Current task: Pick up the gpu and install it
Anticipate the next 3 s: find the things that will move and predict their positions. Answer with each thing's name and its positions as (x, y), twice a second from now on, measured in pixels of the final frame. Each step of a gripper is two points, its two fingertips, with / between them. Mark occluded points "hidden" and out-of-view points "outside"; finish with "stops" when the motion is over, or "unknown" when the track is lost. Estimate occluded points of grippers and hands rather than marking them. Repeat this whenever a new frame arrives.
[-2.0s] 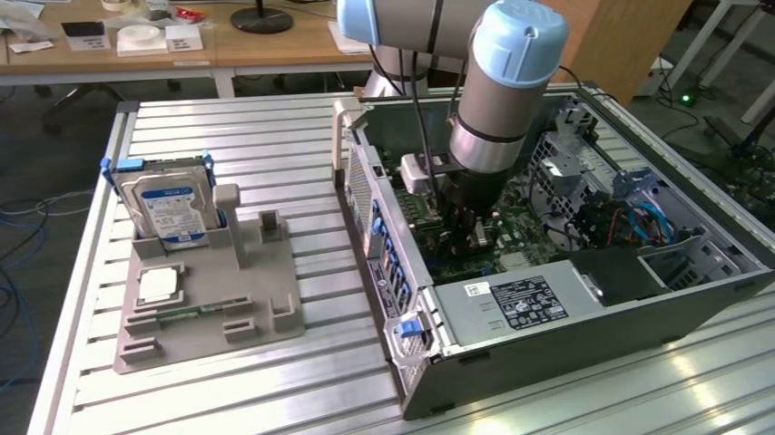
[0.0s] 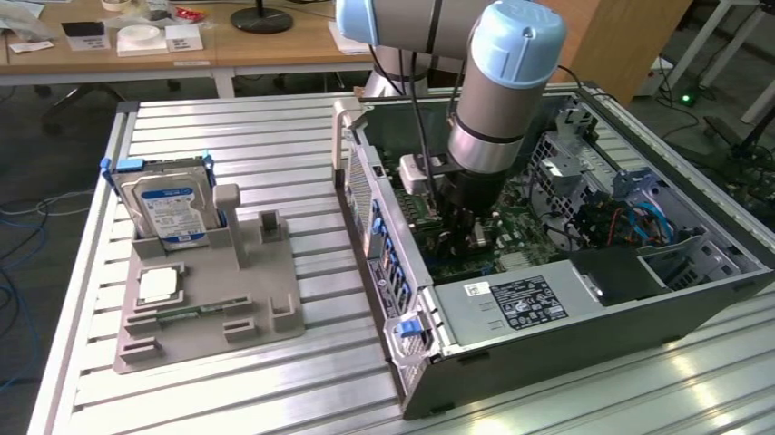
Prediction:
gripper: (443, 248)/(448, 259) (444, 243)/(450, 256) (447, 235)/(453, 248) (450, 226)/(456, 239) (453, 219)/(459, 233) (454, 222)/(458, 229) (456, 226)/(456, 226)

